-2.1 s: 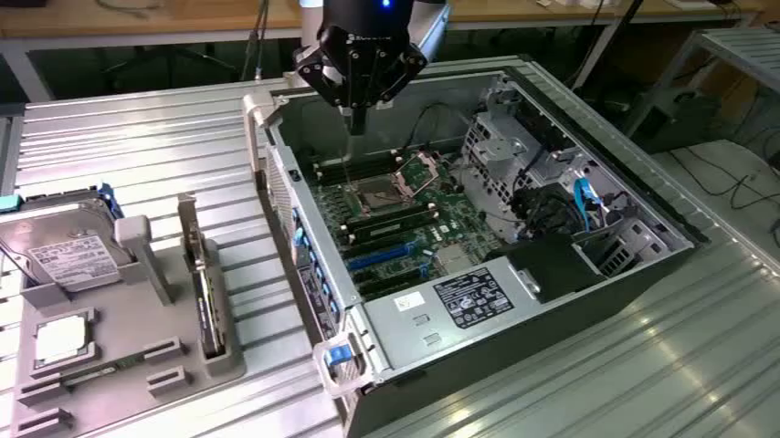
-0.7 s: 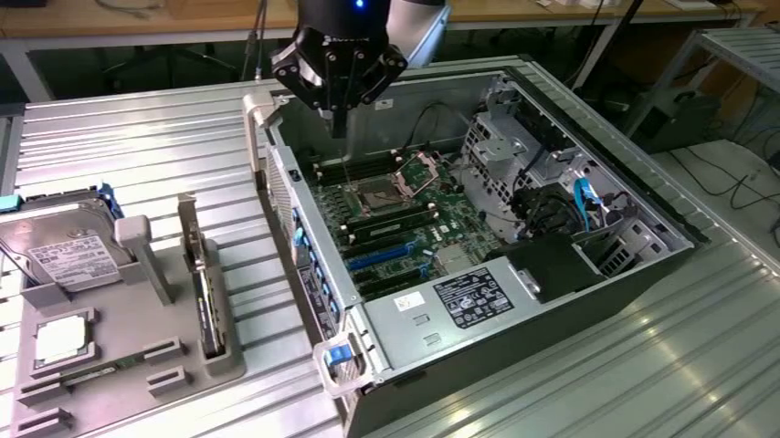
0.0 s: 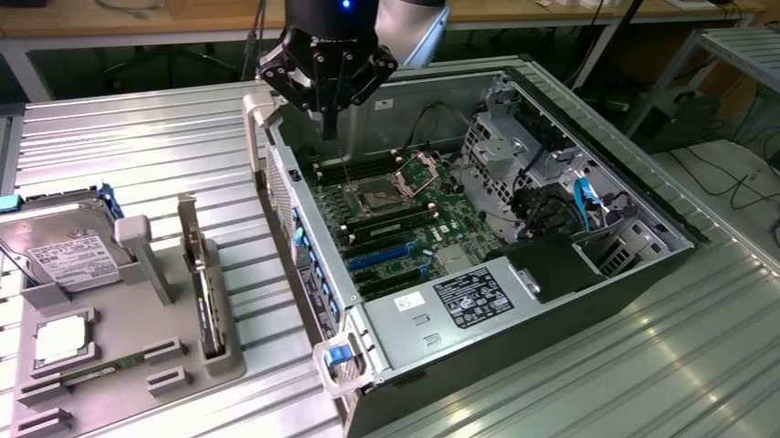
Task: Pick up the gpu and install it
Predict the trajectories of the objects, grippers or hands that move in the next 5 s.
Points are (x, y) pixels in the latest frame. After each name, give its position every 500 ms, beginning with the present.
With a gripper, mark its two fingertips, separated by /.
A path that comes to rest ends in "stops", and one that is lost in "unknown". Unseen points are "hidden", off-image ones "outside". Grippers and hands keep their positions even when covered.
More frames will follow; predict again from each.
gripper: (329, 134)/(329, 134) (322, 135)/(321, 135) (316, 136)/(315, 136) (311, 137)/(310, 137) (305, 138)/(304, 138) (301, 139)/(300, 139) (297, 139)/(296, 140) (292, 140)/(291, 140) (289, 141)/(288, 141) (282, 142)/(281, 142) (270, 148)/(269, 148)

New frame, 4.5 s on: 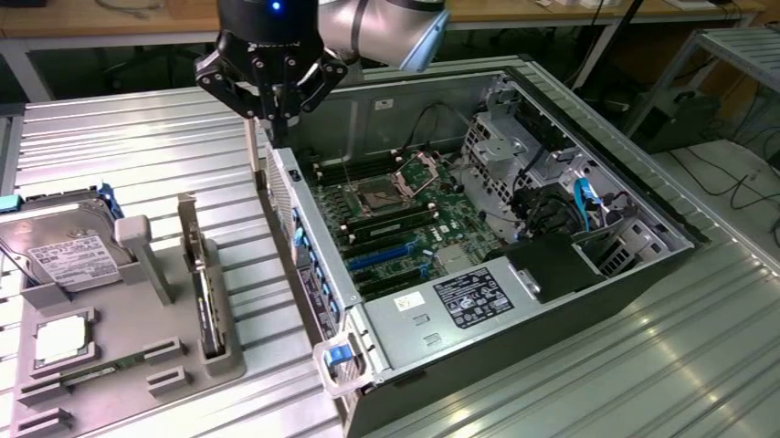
gripper: (282, 142)/(281, 142) (270, 148)/(269, 148) (259, 156)/(258, 157) (245, 165)/(244, 166) (234, 175)/(233, 175) (227, 184)/(226, 184) (221, 188)/(219, 188) (210, 192)/(209, 192) (196, 197)/(195, 197) (187, 202)/(185, 202) (171, 207)/(170, 207)

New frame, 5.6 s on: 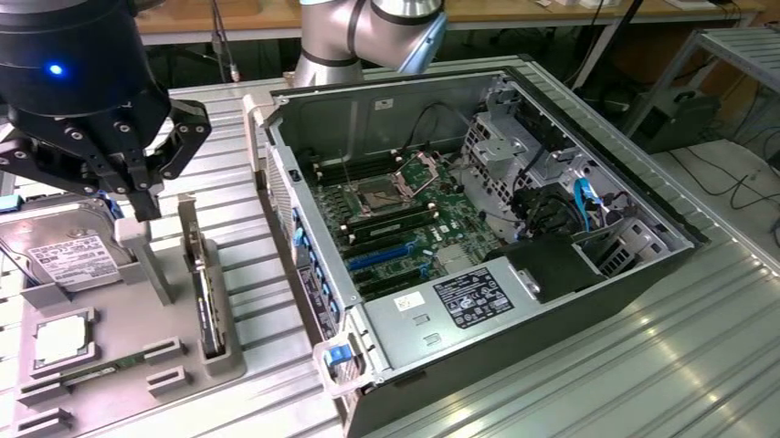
gripper: (152, 213)/(150, 213) (151, 213)/(150, 213) (151, 213)/(150, 213) (152, 213)/(150, 213) (162, 210)/(139, 216) (177, 205)/(122, 218) (193, 197)/(99, 218) (197, 196)/(101, 218) (197, 198)/(104, 222) (199, 203)/(107, 227) (196, 205)/(105, 229)

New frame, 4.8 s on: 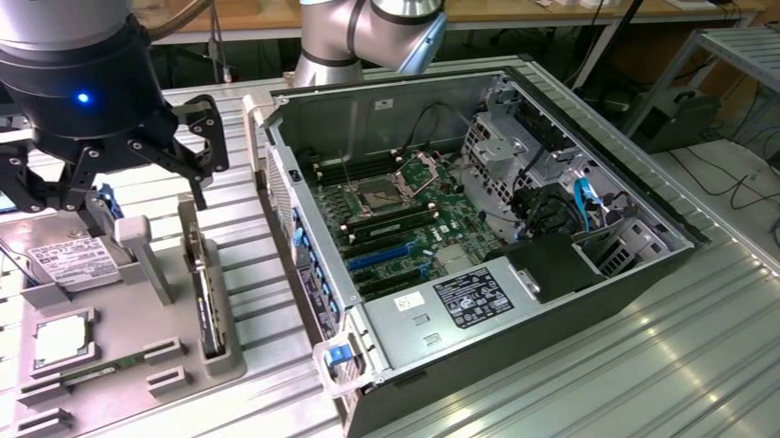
gripper: (198, 204)/(106, 228) (194, 207)/(103, 230) (188, 212)/(105, 232) (181, 216)/(106, 234) (178, 218)/(103, 235) (175, 222)/(99, 237) stops

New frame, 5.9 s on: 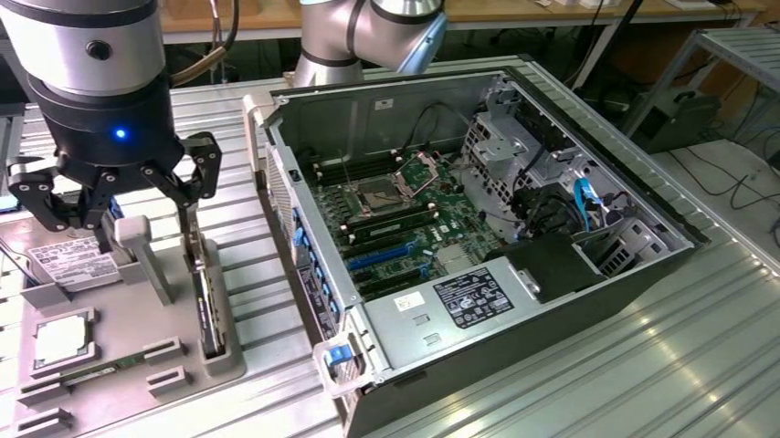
gripper: (180, 227)/(111, 245) (190, 225)/(123, 244) (196, 226)/(130, 246) (198, 230)/(133, 249) (200, 234)/(136, 252) (202, 238)/(138, 256) (203, 241)/(140, 260) (204, 244)/(142, 262) stops

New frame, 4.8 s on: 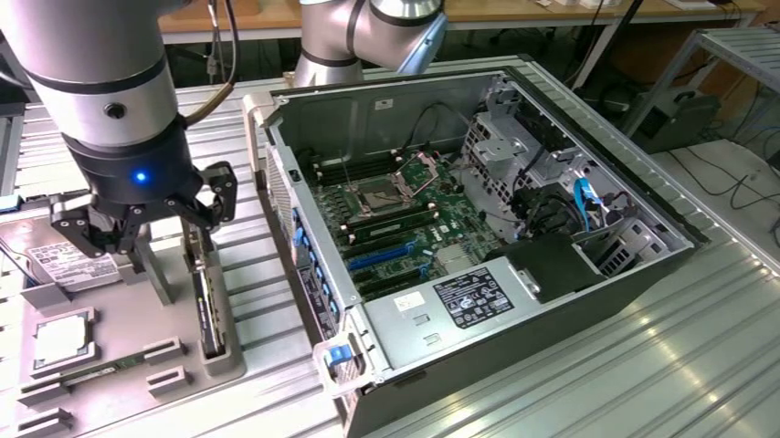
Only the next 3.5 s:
gripper: (206, 246)/(144, 265) (207, 247)/(146, 265) (209, 249)/(149, 268) (212, 252)/(153, 271) (214, 256)/(155, 273) (215, 257)/(156, 274) (216, 259)/(157, 275) (218, 263)/(159, 279)

